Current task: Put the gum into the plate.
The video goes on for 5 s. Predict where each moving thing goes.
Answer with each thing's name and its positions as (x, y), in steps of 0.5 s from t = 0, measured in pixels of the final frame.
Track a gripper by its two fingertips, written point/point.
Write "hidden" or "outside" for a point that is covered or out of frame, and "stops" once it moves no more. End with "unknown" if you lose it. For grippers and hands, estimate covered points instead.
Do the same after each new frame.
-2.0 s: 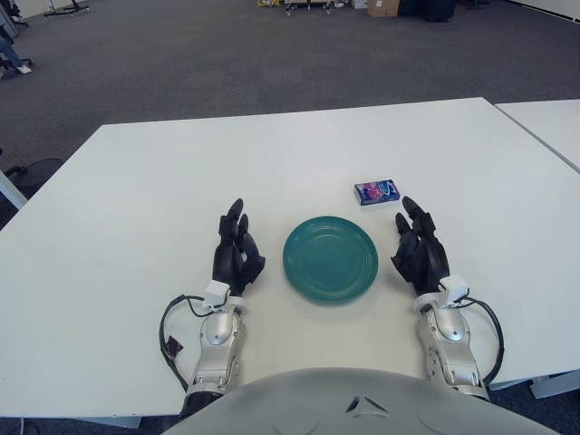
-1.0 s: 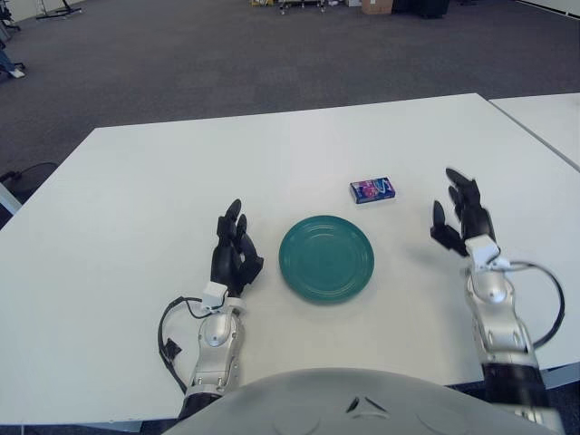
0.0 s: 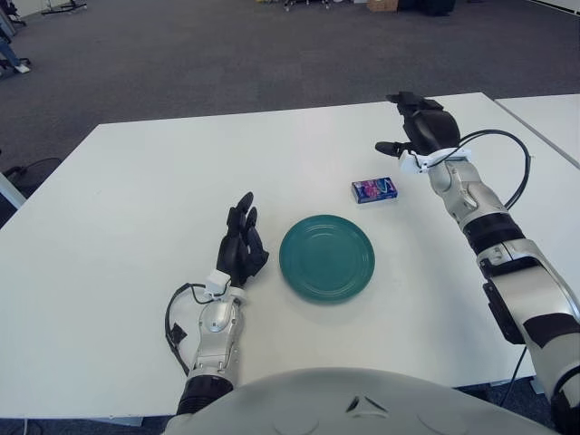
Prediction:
blue and pink gum pack: (373, 190) (373, 190) (373, 190) (373, 190) (371, 189) (369, 191) (367, 192) (376, 190) (387, 173) (374, 141) (343, 163)
left gripper: (252, 227)/(251, 192) (252, 226)/(253, 191) (252, 224)/(253, 189) (251, 223)/(252, 188) (250, 223)/(250, 188) (249, 222)/(248, 188) (247, 221)/(245, 187) (245, 217)/(244, 184) (244, 213)/(245, 181) (242, 210)/(243, 178) (238, 209)/(238, 178)
right gripper: (375, 146)/(387, 97) (367, 161)/(372, 116) (365, 181)/(368, 140) (366, 200)/(368, 165) (359, 206)/(365, 173) (356, 206)/(359, 176) (354, 207)/(356, 177) (363, 204)/(366, 176) (372, 185)/(380, 159) (361, 156)/(368, 125) (337, 183)/(331, 147)

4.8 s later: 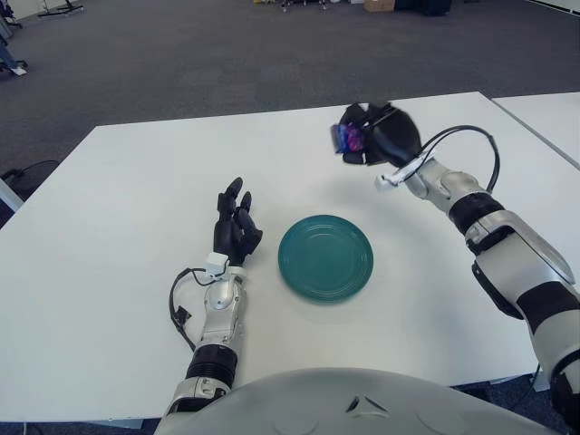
blue and pink gum pack: (354, 140) (327, 198) (330, 214) (332, 226) (329, 227) stops
left gripper: (240, 209)/(240, 178) (236, 208)/(234, 179) (236, 209)/(233, 178) (235, 210)/(233, 178) (234, 211)/(232, 177) (233, 212)/(231, 177) (232, 212)/(230, 175) (232, 210)/(228, 175) (235, 211)/(230, 176) (237, 208)/(233, 174) (238, 205)/(234, 173)
right gripper: (343, 159)/(345, 122) (326, 219)/(309, 185) (333, 233)/(311, 202) (337, 246)/(309, 215) (335, 254)/(293, 216) (332, 262)/(277, 216) (333, 252)/(276, 197) (349, 191)/(326, 131) (385, 177)/(377, 140) (389, 189)/(378, 156) (391, 195)/(380, 165)

